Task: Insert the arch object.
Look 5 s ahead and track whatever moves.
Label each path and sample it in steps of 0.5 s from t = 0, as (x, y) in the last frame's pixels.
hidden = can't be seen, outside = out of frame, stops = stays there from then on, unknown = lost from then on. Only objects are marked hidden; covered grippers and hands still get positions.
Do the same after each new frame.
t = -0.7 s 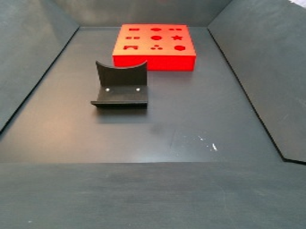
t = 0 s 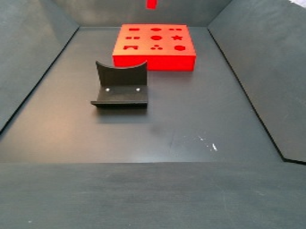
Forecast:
red arch peg: (152, 3) (146, 7) (141, 11) (135, 14) (131, 16) (128, 17) (129, 21) (129, 22) stops

